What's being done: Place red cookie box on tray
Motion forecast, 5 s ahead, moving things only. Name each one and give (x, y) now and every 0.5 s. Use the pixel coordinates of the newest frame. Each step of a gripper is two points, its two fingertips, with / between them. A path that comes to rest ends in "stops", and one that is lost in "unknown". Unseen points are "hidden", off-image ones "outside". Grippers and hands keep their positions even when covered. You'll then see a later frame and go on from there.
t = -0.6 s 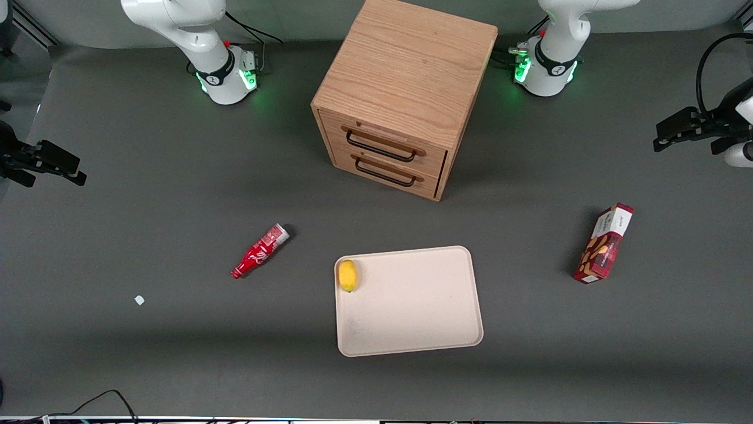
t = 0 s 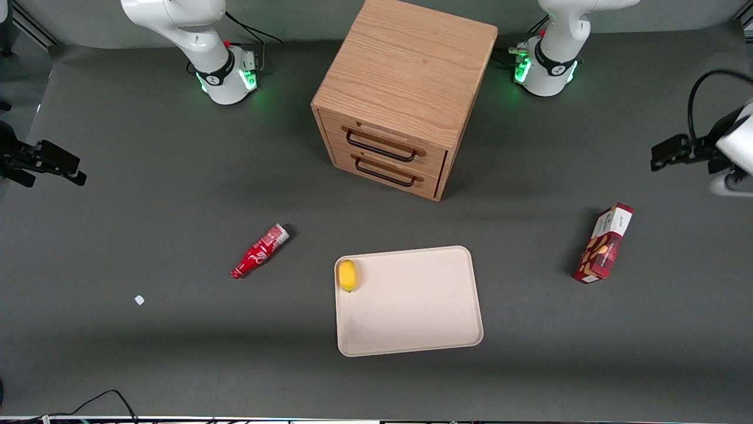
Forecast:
red cookie box: (604, 244) (604, 244) (604, 244) (604, 244) (604, 244) (605, 244) (598, 246) (550, 261) (501, 275) (473, 284) (468, 287)
gripper: (653, 167)/(706, 169) (619, 209)/(662, 216) (602, 218)/(639, 230) (597, 228)/(631, 242) (590, 236)/(620, 249) (598, 242)/(605, 245) (611, 240)/(618, 242) (586, 242)/(595, 243) (499, 273)/(507, 273) (462, 287)/(469, 287) (462, 288)/(469, 287)

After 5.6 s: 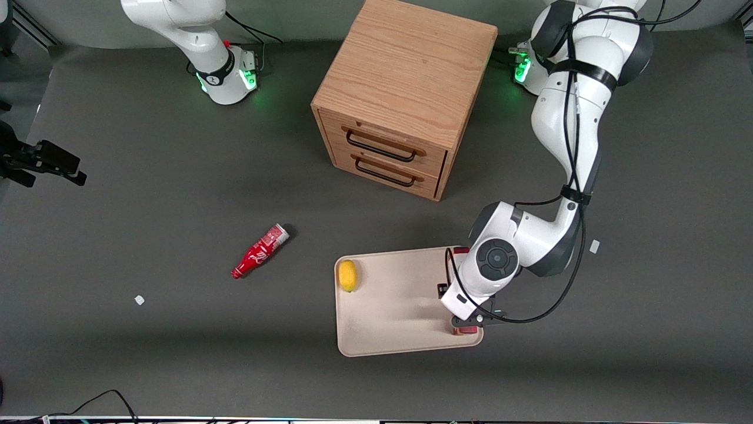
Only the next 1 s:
gripper: (449, 295)/(474, 293) (483, 302)/(520, 296) (597, 239)/(643, 231)

